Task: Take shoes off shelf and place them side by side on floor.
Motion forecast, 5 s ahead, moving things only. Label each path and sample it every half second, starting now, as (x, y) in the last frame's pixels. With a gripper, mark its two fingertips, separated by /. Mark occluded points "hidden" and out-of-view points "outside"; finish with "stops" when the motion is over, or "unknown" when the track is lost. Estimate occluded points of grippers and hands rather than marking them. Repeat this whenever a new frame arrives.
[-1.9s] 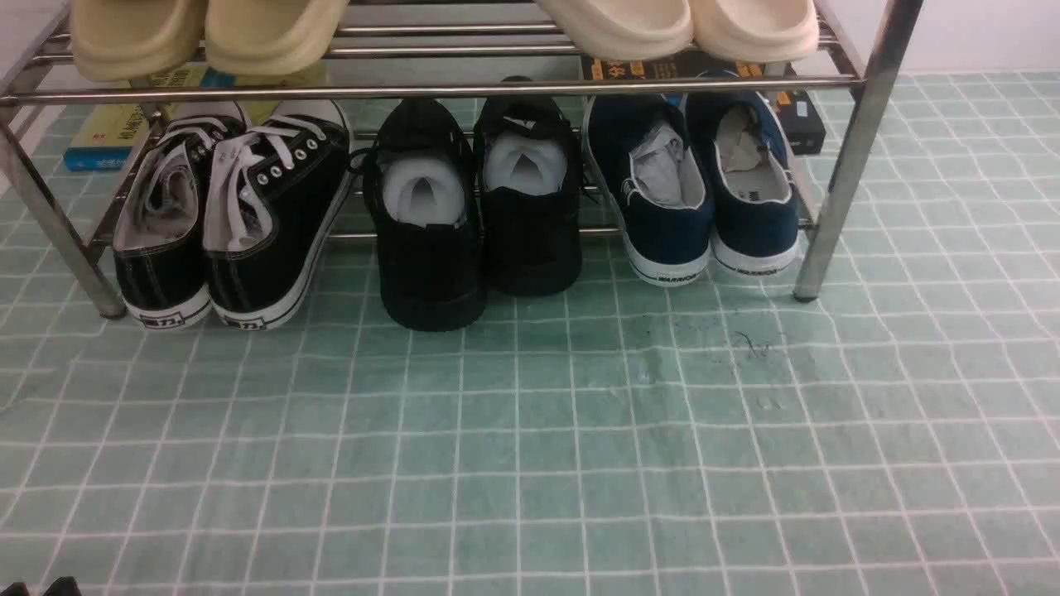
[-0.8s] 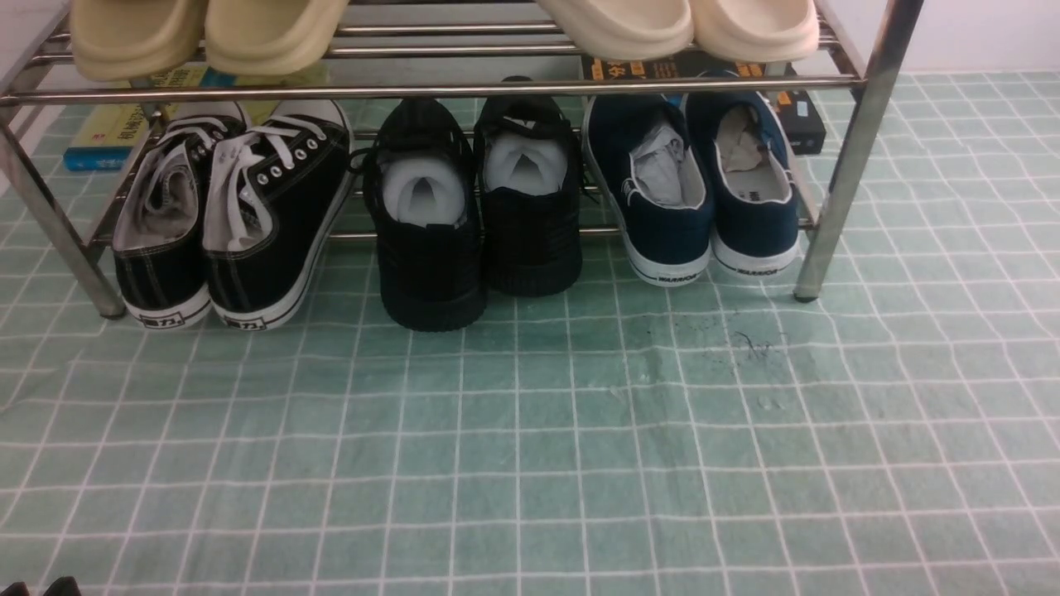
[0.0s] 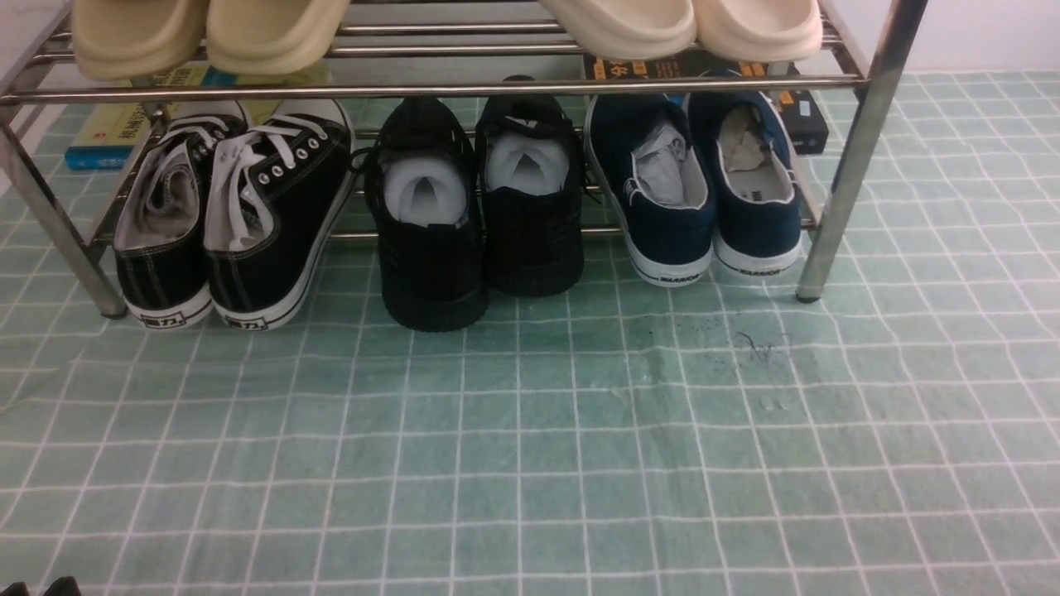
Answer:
navy slip-on shoe with white stuffing: (649, 182) (649, 182) (649, 182) (649, 182) (654, 182) (687, 178) (727, 185) (728, 166) (705, 399) (660, 446) (619, 421)
navy slip-on shoe with beige stuffing: (742, 174) (742, 174) (742, 174) (742, 174) (746, 174) (755, 181) stops
robot's right gripper: outside outside (752, 308)/(769, 299) (624, 211)/(660, 188) (627, 225)/(650, 208) (678, 195)/(684, 191) (714, 182)/(720, 178) (696, 163)/(703, 160) (689, 429)/(697, 424) (631, 470)/(639, 465) (583, 445)/(591, 441)

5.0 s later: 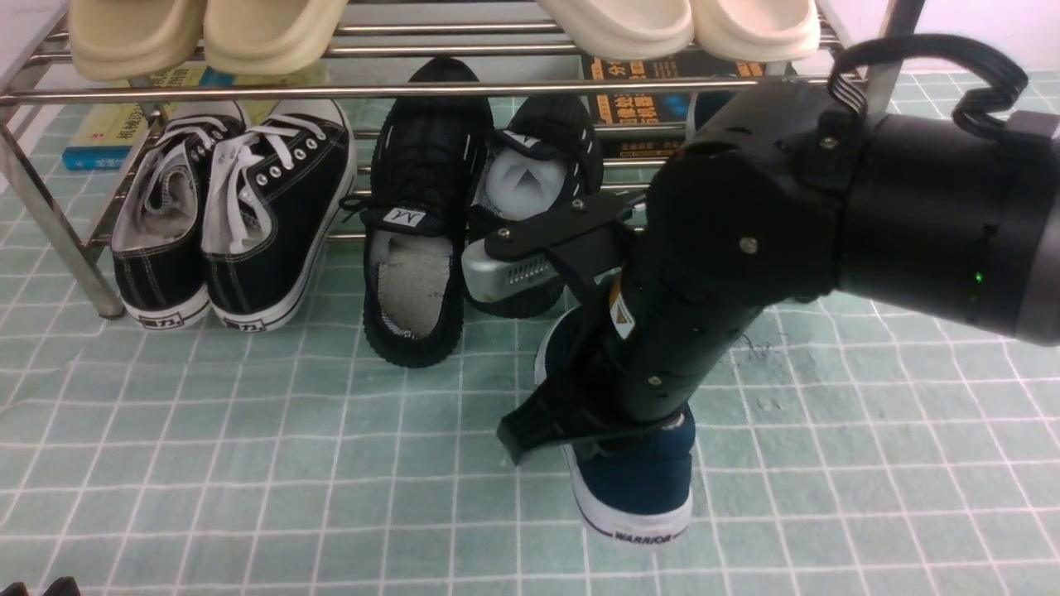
navy slip-on shoe with white stuffing: (619, 421) (623, 429) (626, 438) stops
navy slip-on shoe with beige stuffing: (760, 185) (760, 185) (760, 185) (760, 185) (760, 185) (760, 185) (765, 195) (774, 256) (781, 349) (792, 406) (766, 436)
robot's right gripper: (583, 445)/(591, 441) (591, 447)/(600, 444) (562, 436)/(609, 412) (693, 240)/(694, 240) (727, 219)/(776, 197) (719, 219)/(764, 193) (732, 229)/(750, 220) (748, 244)/(753, 242) (791, 405)/(796, 404) (767, 435)/(772, 434) (726, 457)/(740, 457)

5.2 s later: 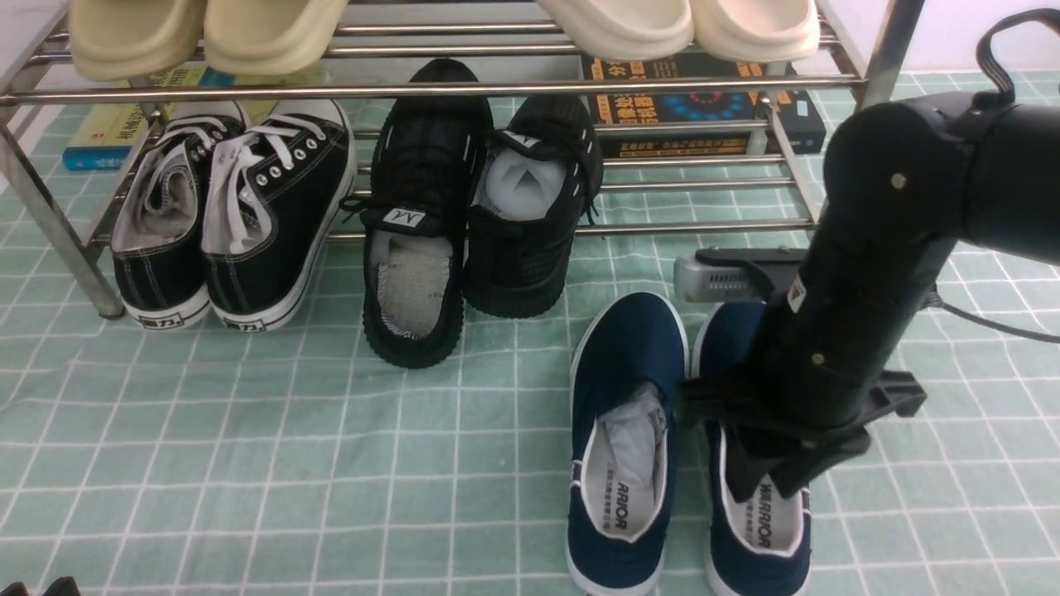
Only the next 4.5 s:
robot's right gripper: (730, 491)/(769, 489) (787, 404)/(803, 398) (1021, 399)/(1021, 399) (940, 384)/(941, 383) (940, 382)/(941, 382) outside outside outside stops

